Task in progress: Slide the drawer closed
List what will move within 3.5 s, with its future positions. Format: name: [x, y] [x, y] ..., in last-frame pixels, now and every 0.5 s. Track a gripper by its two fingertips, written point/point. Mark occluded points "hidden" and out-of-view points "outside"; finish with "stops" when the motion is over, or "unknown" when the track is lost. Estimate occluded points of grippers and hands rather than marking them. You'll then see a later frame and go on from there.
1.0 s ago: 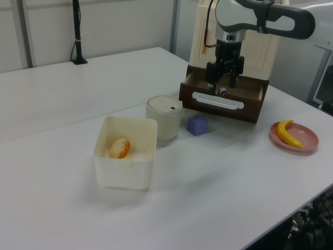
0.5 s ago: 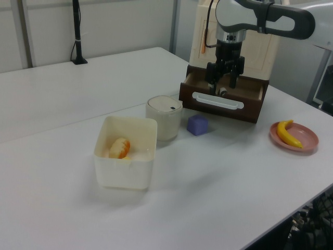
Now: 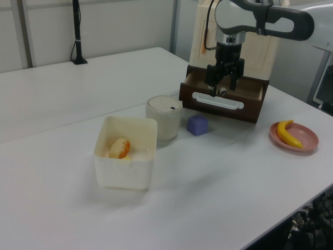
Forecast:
dark brown drawer with white handle: [223, 94] [223, 94] [223, 94] [223, 94] [226, 88] [229, 82] stops
gripper: [232, 90]/[213, 96] [229, 93]/[216, 97] [218, 105]/[217, 105] [216, 113]/[214, 113] [217, 108]/[216, 108] [227, 92]/[225, 91] [223, 92]/[220, 91] [218, 88]/[205, 89]

